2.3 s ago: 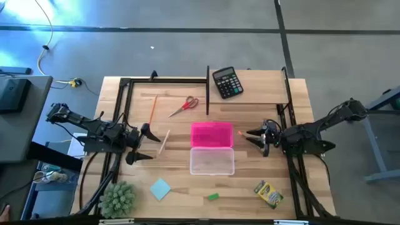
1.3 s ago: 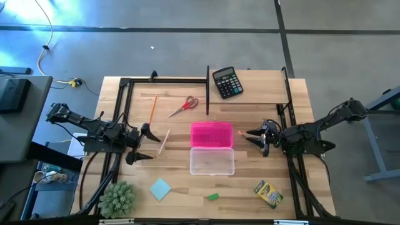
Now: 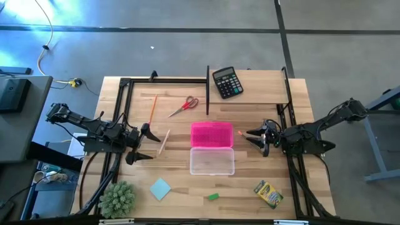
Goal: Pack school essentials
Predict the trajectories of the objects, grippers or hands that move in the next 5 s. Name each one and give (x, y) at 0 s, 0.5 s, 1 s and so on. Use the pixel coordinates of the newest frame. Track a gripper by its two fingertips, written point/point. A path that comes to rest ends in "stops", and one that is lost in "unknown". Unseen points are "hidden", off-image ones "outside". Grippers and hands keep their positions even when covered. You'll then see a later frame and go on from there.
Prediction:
robot's right gripper: (246, 138)/(246, 133) (246, 138)/(246, 133) (246, 133)/(247, 127) (253, 127)/(256, 122) (254, 136)/(258, 133) (251, 141)/(256, 138) (248, 142)/(253, 138) (248, 144)/(252, 140) (249, 145)/(252, 142) stops

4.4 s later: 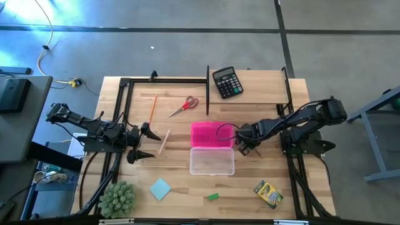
grey pencil with orange eraser cap: (250, 144) (250, 143) (247, 139) (235, 135) (217, 144) (213, 158) (214, 161) (211, 172) stops
robot's left gripper: (161, 141)/(155, 156) (161, 141)/(155, 156) (161, 141)/(155, 156) (161, 141)/(155, 156) (161, 141)/(155, 156) (161, 139)/(156, 155) (161, 139)/(156, 155) (161, 139)/(156, 154) (160, 126)/(158, 142) (154, 111)/(160, 125) (146, 106)/(158, 114)
robot's right gripper: (250, 144)/(251, 143) (251, 144)/(251, 144) (250, 141)/(250, 141) (236, 134)/(236, 134) (212, 144)/(212, 144) (211, 161)/(211, 161) (212, 163)/(213, 163) (212, 164)/(213, 160) (219, 147)/(220, 143) (222, 141)/(223, 137) (222, 140)/(224, 136)

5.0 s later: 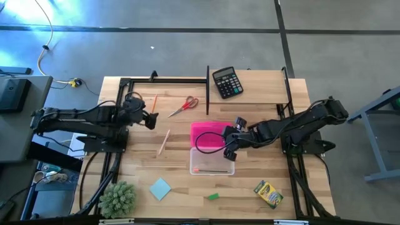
orange pencil: (152, 111) (152, 111) (152, 111) (152, 111) (152, 111) (152, 111) (153, 111) (154, 111) (155, 111) (160, 112) (172, 115)
robot's left gripper: (146, 106)/(158, 114) (143, 111)/(156, 116) (141, 115)/(155, 118) (143, 116)/(157, 119) (144, 117)/(155, 120) (146, 119)/(155, 121) (149, 120)/(154, 121) (151, 121)/(153, 121) (152, 121)/(152, 121) (156, 121)/(156, 121) (167, 122)/(167, 122)

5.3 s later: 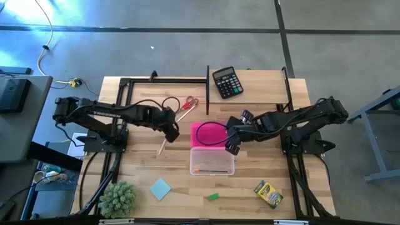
orange pencil: (182, 117) (184, 134) (200, 142) (211, 149) (212, 153) (211, 154) (211, 157) (211, 163) stops
robot's left gripper: (173, 127)/(173, 127) (181, 137)/(181, 137) (190, 145)/(190, 146) (198, 155)/(198, 155) (198, 158)/(198, 158) (200, 158)/(200, 158) (201, 158)/(201, 159) (200, 158)/(201, 162) (196, 154)/(196, 158) (184, 151)/(185, 155) (182, 152)/(183, 156)
robot's right gripper: (227, 134)/(229, 129) (227, 129)/(229, 125) (224, 125)/(226, 121) (225, 123)/(227, 119) (225, 123)/(228, 119) (225, 123)/(228, 119) (226, 123)/(228, 119) (227, 123)/(229, 119) (227, 123)/(230, 119) (230, 138)/(232, 134) (220, 170)/(220, 165)

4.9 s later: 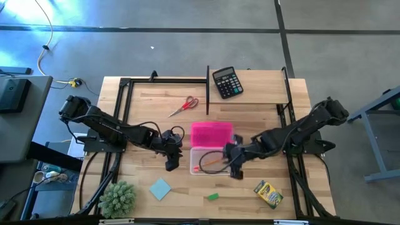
robot's right gripper: (223, 163)/(223, 159) (215, 178)/(213, 168) (211, 189)/(208, 178) (214, 200)/(210, 189) (215, 203)/(211, 193) (215, 202)/(212, 193) (213, 200)/(211, 190) (212, 200)/(210, 191) (214, 201)/(212, 192) (217, 199)/(214, 190) (219, 195)/(217, 189)

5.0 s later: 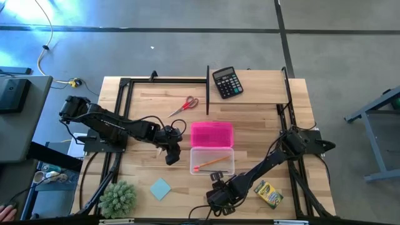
robot's left gripper: (179, 148)/(180, 151) (179, 148)/(180, 151) (179, 148)/(180, 151) (179, 148)/(180, 151) (180, 148)/(180, 151) (180, 148)/(180, 151) (180, 148)/(180, 151) (181, 137)/(182, 145) (186, 110)/(190, 118) (184, 82)/(189, 88) (187, 92)/(192, 97)
robot's right gripper: (219, 195)/(217, 189) (219, 197)/(217, 192) (218, 195)/(218, 193) (217, 190)/(217, 187) (209, 169)/(209, 166) (208, 161)/(208, 159) (208, 162)/(208, 154) (214, 147)/(215, 138) (222, 129)/(224, 120) stops

